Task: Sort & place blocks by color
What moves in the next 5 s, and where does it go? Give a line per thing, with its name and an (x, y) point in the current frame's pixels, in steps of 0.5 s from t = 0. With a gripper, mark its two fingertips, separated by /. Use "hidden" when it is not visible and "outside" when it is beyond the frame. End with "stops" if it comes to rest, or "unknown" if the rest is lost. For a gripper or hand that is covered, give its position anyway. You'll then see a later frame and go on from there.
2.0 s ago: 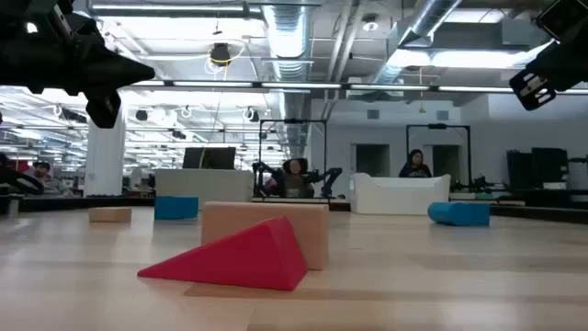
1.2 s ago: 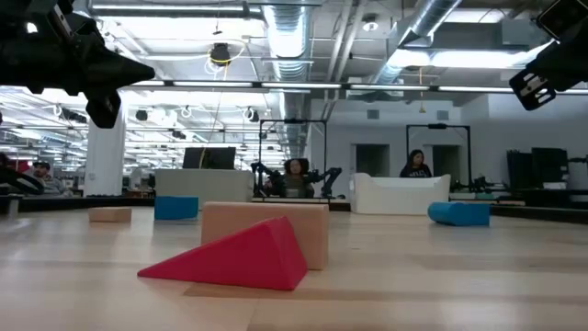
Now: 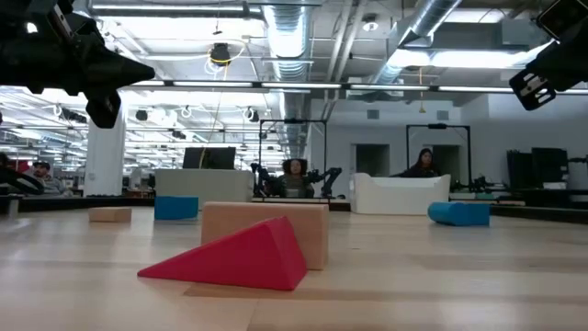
robot's left gripper: (152, 76)/(152, 76) (157, 84)/(157, 84) (152, 93)/(152, 93) (157, 88)/(157, 88) (152, 100)/(152, 100) (154, 106)/(155, 106) (166, 106)/(167, 105) (163, 98)/(165, 97) (159, 108)/(162, 107) (161, 107)/(161, 104) (157, 107)/(157, 104)
robot's right gripper: (533, 65)/(529, 68) (520, 56)/(517, 59) (501, 63)/(499, 66) (447, 79)/(446, 81) (440, 74)/(440, 76) (426, 107)/(433, 117) (430, 163)/(439, 168) (448, 139)/(453, 141) (426, 140)/(431, 141) (488, 191)/(486, 187) (488, 204)/(482, 199)

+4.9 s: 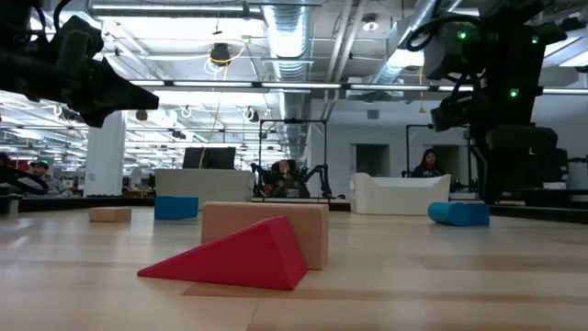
small blue cube: (476, 214) (476, 214) (472, 214) (462, 206) (403, 154) (319, 122) (253, 122) (231, 149) (224, 155) hidden hidden
robot's left gripper: (157, 106)/(157, 103) (155, 114)/(156, 111) (155, 113)/(156, 110) (155, 113)/(156, 110) (155, 114)/(156, 110) (151, 118)/(154, 115) (150, 124)/(153, 122) (147, 145)/(151, 144) stops
robot's right gripper: (491, 205)/(486, 199) (479, 207)/(476, 203) (485, 220)/(482, 217) (475, 208)/(474, 208) (422, 150)/(422, 150) (324, 120)/(324, 120) (258, 124)/(258, 124) (237, 151)/(237, 151) (228, 153)/(229, 153) (236, 160)/(236, 160) (234, 159)/(238, 161)

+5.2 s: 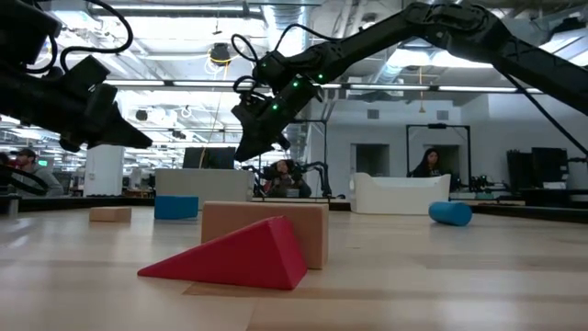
blue cylinder: (450, 213) (451, 213) (451, 213) (447, 213) (441, 213) (451, 214) (447, 214) (438, 214) (438, 214) (442, 214) (444, 214)
robot's right gripper: (232, 160)/(236, 161) (260, 134)/(263, 136) (350, 141)/(354, 142) (408, 143)/(423, 143) (427, 190)/(448, 188) (442, 226)/(461, 220) (440, 216)/(454, 213) (420, 209)/(430, 209) (418, 207)/(424, 207) (434, 210)/(443, 209) (455, 216)/(460, 214)

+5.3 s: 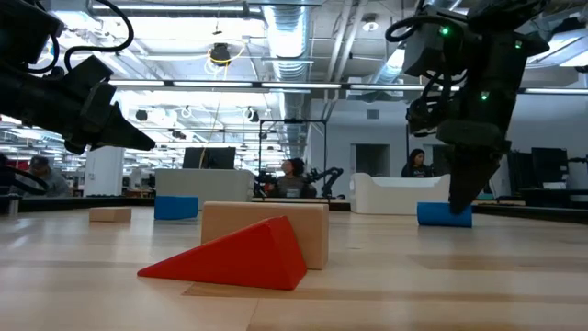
blue cylinder: (445, 214) (442, 214) (427, 214) (413, 213) (407, 212) (402, 210) (345, 172) (322, 140) (313, 127) (311, 127) (314, 123)
robot's left gripper: (150, 147)/(153, 146) (150, 147)/(153, 146) (153, 143)/(158, 138) (168, 130)/(172, 121) (194, 144)/(201, 140) (249, 155)/(258, 154) (282, 139)/(290, 123) (304, 142)/(313, 123) (309, 135)/(313, 124) (309, 133)/(312, 128) (309, 128)/(313, 122)
robot's right gripper: (455, 216)/(458, 214) (444, 214)/(450, 212) (428, 207)/(431, 207) (391, 191)/(392, 191) (407, 193)/(415, 187) (419, 230)/(424, 222) (353, 183)/(357, 184) (321, 150)/(324, 153) (319, 142)/(322, 145) (316, 141)/(322, 148) (326, 155)/(334, 157)

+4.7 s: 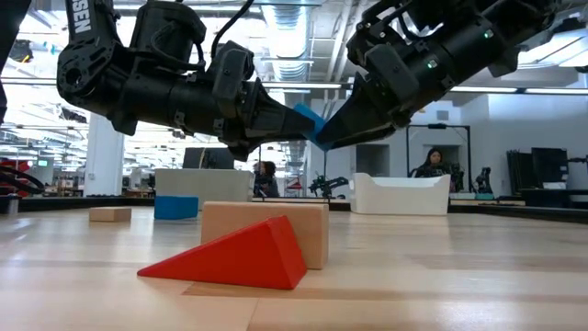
blue cylinder: (311, 127) (310, 120) (279, 118) (227, 142) (210, 160) hidden hidden hidden hidden hidden hidden
robot's left gripper: (309, 134)/(312, 127) (310, 127)/(313, 120) (270, 120)/(276, 115) (219, 143)/(227, 141) (201, 159)/(210, 157) (197, 158)/(214, 156) (208, 120)/(225, 117) (180, 129)/(196, 128) (173, 136)/(189, 136) (167, 143)/(183, 145) (166, 143)/(183, 144)
robot's right gripper: (316, 141)/(323, 148) (329, 159)/(336, 159) (347, 179)/(359, 176) (345, 178)/(358, 175) (345, 178)/(357, 175) (345, 178)/(357, 175) (337, 173)/(351, 173) (289, 119)/(305, 130) (220, 127)/(238, 131) (180, 161)/(199, 161) (176, 187)/(206, 189)

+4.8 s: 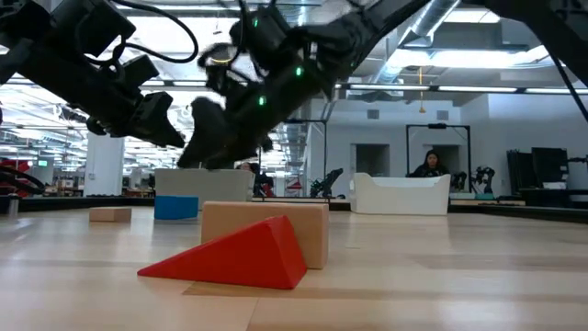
robot's right gripper: (178, 169)/(209, 172) (179, 188)/(212, 186) (179, 196)/(209, 197) (177, 194)/(207, 194) (170, 184)/(199, 187) (167, 178)/(198, 183) (161, 193)/(194, 196) (162, 210)/(195, 209) (179, 216)/(211, 216) (166, 187)/(201, 191) (163, 176)/(198, 183)

